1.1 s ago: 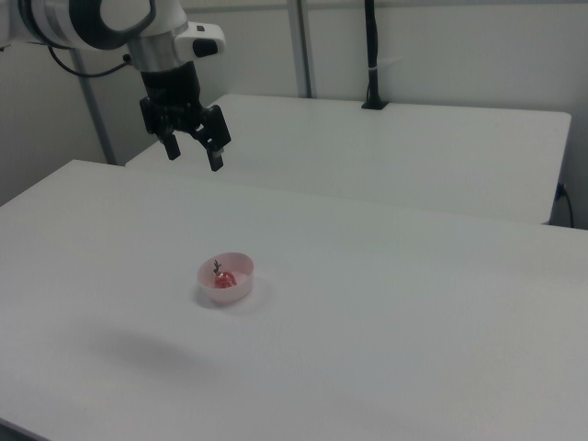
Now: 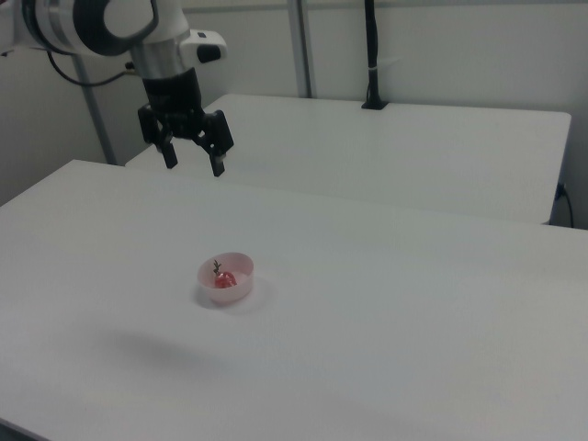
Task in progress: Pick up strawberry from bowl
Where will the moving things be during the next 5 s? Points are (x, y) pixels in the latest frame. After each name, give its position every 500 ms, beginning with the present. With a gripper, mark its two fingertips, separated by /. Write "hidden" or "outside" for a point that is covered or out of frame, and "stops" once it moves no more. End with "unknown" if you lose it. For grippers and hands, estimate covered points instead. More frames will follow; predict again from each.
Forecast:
red strawberry: (224, 280) (224, 280) (224, 280) (224, 280) (226, 280) (228, 280) (229, 280) (230, 280) (232, 280) (238, 279) (244, 277)
gripper: (219, 172)/(176, 166) (247, 222)/(200, 227) (252, 249)/(209, 254) (246, 274)/(208, 275) (244, 281)/(213, 282) (240, 281)/(218, 281) (239, 270)/(217, 270) (244, 275)/(223, 274) (242, 284)/(224, 281) (237, 280)/(222, 277) (245, 262)/(229, 259)

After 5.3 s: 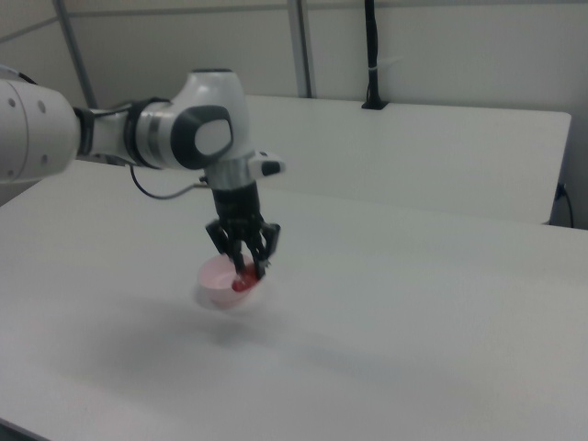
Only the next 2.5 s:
red strawberry: (247, 277) (259, 315) (271, 354) stops
gripper: (260, 274)/(243, 272) (290, 342)/(271, 342) (297, 346)/(265, 345) (277, 257)/(236, 253) (201, 189)/(169, 176) (202, 180)/(170, 167)

